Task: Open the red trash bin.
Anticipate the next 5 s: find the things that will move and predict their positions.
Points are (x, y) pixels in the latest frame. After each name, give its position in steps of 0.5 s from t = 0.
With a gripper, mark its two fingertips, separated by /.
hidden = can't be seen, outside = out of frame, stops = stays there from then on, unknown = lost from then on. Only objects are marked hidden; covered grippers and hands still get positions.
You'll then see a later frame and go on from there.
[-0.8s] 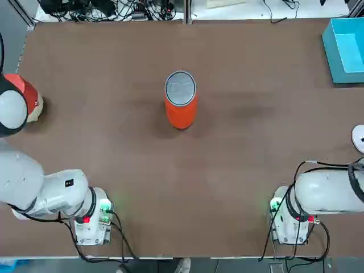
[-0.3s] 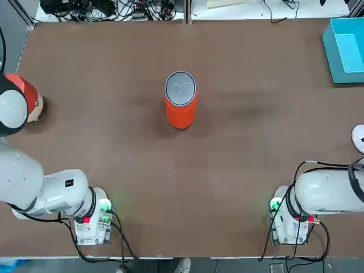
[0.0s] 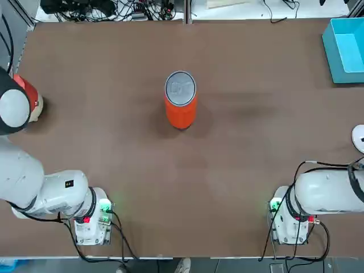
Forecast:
grey lid of red trash bin: (180, 88) (180, 88) (180, 88) (180, 88) (180, 88) (180, 88) (180, 88) (180, 89) (180, 89) (177, 85) (175, 82)
left gripper: outside (105, 27)/(114, 27) (141, 49)/(143, 48) (160, 75)/(162, 73) (161, 85)/(163, 84) (164, 87)/(166, 86) (164, 87)/(166, 86) (164, 87)/(166, 86) (164, 87)/(166, 86) (161, 81)/(164, 80) (152, 69)/(159, 67)
right gripper: (321, 5)/(323, 5) (309, 7)/(324, 9) (270, 19)/(272, 19) (222, 44)/(224, 45) (198, 72)/(200, 72) (189, 85)/(191, 86) (188, 86)/(190, 87) (187, 87)/(189, 88) (186, 88)/(188, 88) (213, 56)/(214, 57) (246, 24)/(248, 25)

